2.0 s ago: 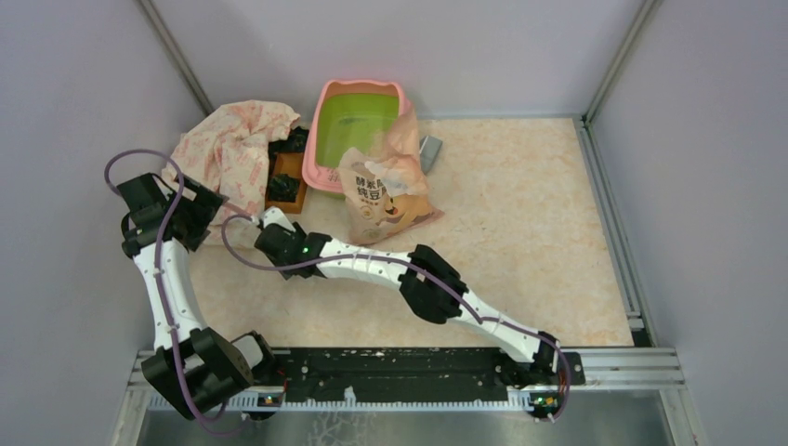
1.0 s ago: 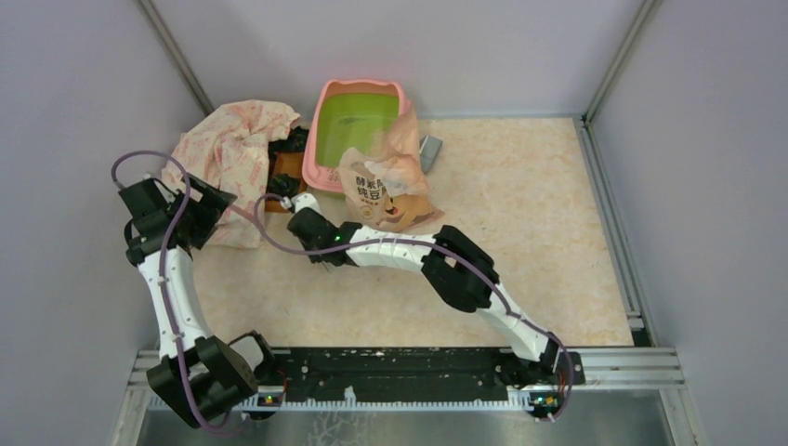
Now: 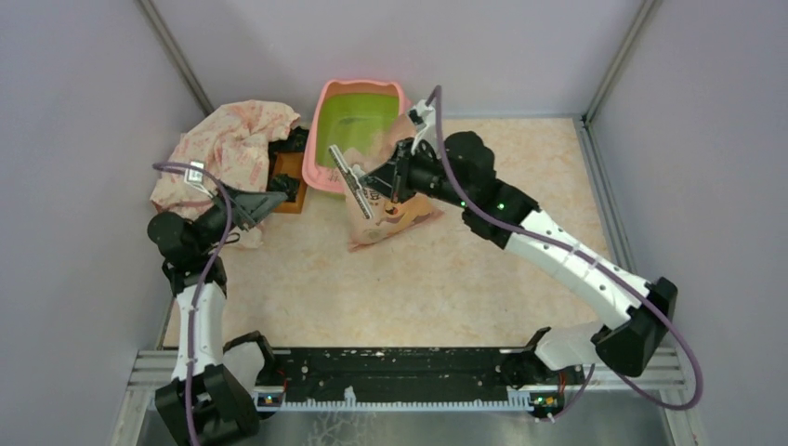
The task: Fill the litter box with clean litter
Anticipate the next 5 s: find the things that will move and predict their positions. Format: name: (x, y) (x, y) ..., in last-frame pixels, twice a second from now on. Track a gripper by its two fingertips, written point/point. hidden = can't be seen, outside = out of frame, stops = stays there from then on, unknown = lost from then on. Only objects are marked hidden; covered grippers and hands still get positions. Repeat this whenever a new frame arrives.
long white patterned bag clip: (351, 181) (336, 206) (333, 213) (332, 219) (339, 220) (345, 225) (353, 231) (358, 235) (361, 235) stops
robot's left gripper: (282, 198)/(285, 195) (314, 201)/(314, 225) (320, 192)/(318, 214) (327, 195)/(326, 201) (334, 197)/(334, 198) (341, 201)/(340, 201) (355, 208)/(354, 208) (360, 212)/(360, 213) (363, 211)/(363, 211) stops
robot's right gripper: (360, 180)/(361, 180) (348, 200)/(348, 200) (344, 207)/(344, 207) (344, 213)/(344, 213) (346, 215)/(351, 211) (367, 226)/(374, 213) (368, 236)/(372, 220) (365, 228)/(370, 218) (364, 231)/(366, 223) (364, 230)/(366, 225) (362, 240)/(367, 230)

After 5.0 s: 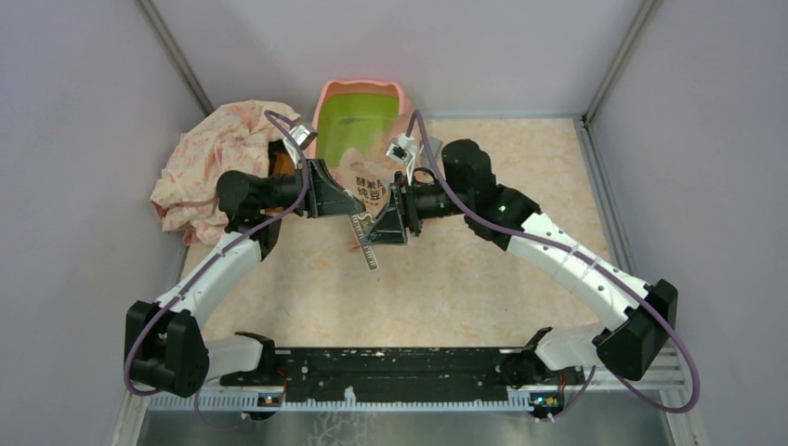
long white patterned bag clip: (363, 230) (363, 231) (362, 231) (354, 216) (335, 183) (316, 149) (313, 128) (335, 114) (354, 104) (354, 111) (355, 113)
robot's left gripper: (365, 206)/(365, 207) (365, 207)/(365, 207) (366, 208)/(365, 208) (367, 207)/(364, 209) (297, 146)/(299, 146) (302, 212)/(308, 208) (332, 213)/(340, 213) (334, 198)/(343, 199) (346, 191)/(353, 194) stops
robot's right gripper: (362, 240)/(367, 230) (360, 235)/(365, 226) (361, 232)/(364, 226) (366, 226)/(367, 224) (350, 183)/(351, 181) (322, 151)/(323, 148) (310, 134)/(311, 131) (348, 124)/(348, 122) (356, 104)/(355, 102) (357, 111)/(356, 108) (358, 114)/(357, 111)

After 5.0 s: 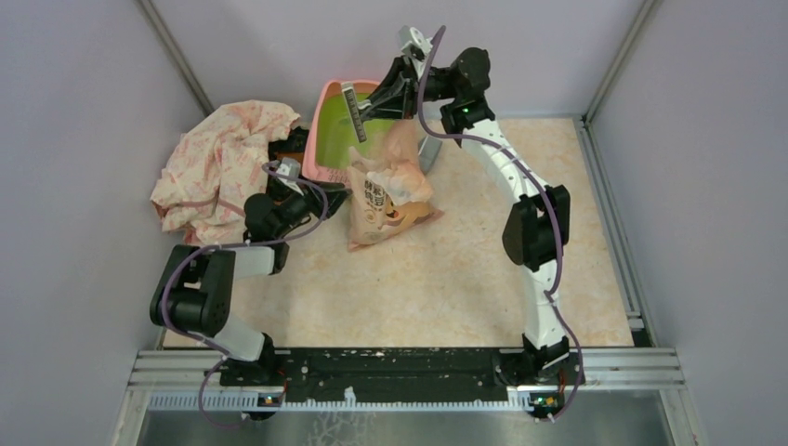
long white patterned bag clip: (355, 113) (357, 115) (358, 117) (361, 117) (362, 121) (363, 120) (363, 118) (347, 129) (328, 136) (327, 145) (329, 147)
robot's right gripper: (358, 114)/(357, 111) (360, 115)/(359, 112) (362, 118)/(361, 115) (364, 117)/(363, 115) (366, 121)/(365, 119) (367, 121)/(366, 118) (367, 119)/(366, 117) (350, 130)/(349, 128) (329, 136)/(328, 134) (328, 146)/(328, 144) (330, 149)/(329, 147)

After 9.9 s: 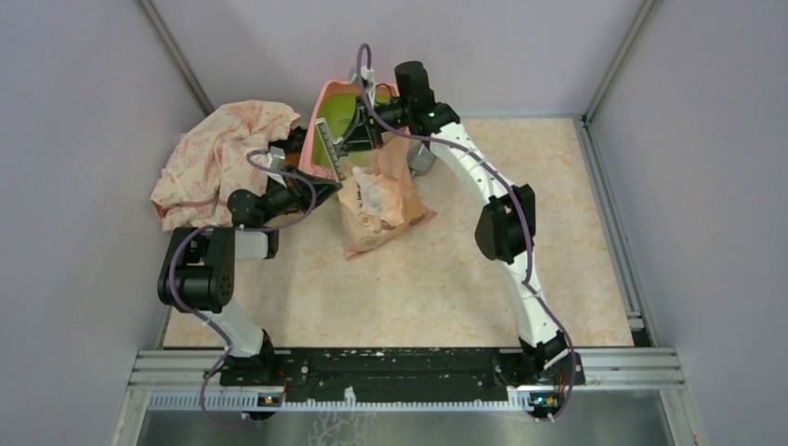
robot's right gripper: (335, 152)/(334, 150) (339, 153)/(339, 151) (343, 151)/(343, 149) (345, 150)/(345, 148) (345, 150)/(345, 148) (345, 151)/(345, 150) (347, 156)/(347, 154) (351, 159)/(351, 157) (349, 161)/(349, 159) (347, 162)/(347, 160) (348, 171)/(348, 157)

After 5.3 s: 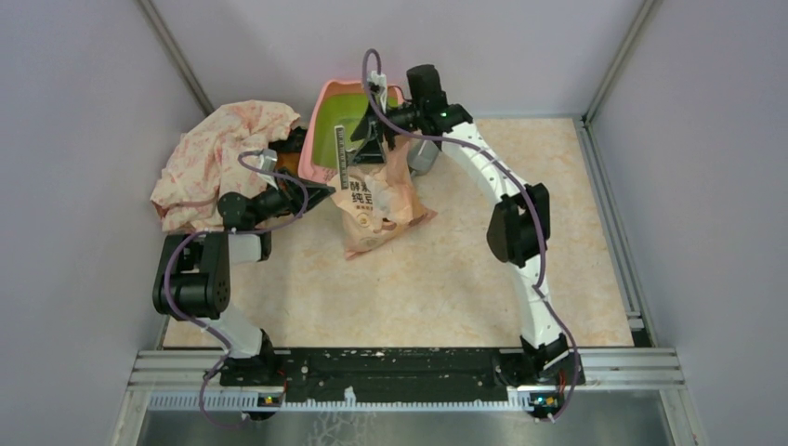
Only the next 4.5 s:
long white patterned bag clip: (343, 158) (346, 157) (348, 157) (346, 159) (349, 164) (358, 170) (361, 172) (357, 168) stops
robot's left gripper: (334, 187)/(334, 187) (337, 186)/(337, 186) (340, 185)/(340, 185) (345, 190)/(345, 190) (344, 193)/(344, 193) (345, 200)/(345, 200) (355, 164)/(359, 168) (387, 135)/(397, 138) (371, 163)/(382, 167) (348, 162)/(360, 166)
robot's right gripper: (349, 162)/(350, 140) (399, 110)/(397, 89) (405, 100)/(425, 102) (392, 117)/(421, 130) (375, 122)/(401, 137) (390, 164)/(391, 164) (393, 159)/(394, 159) (393, 157)/(393, 157) (397, 156)/(397, 156) (408, 140)/(409, 140)

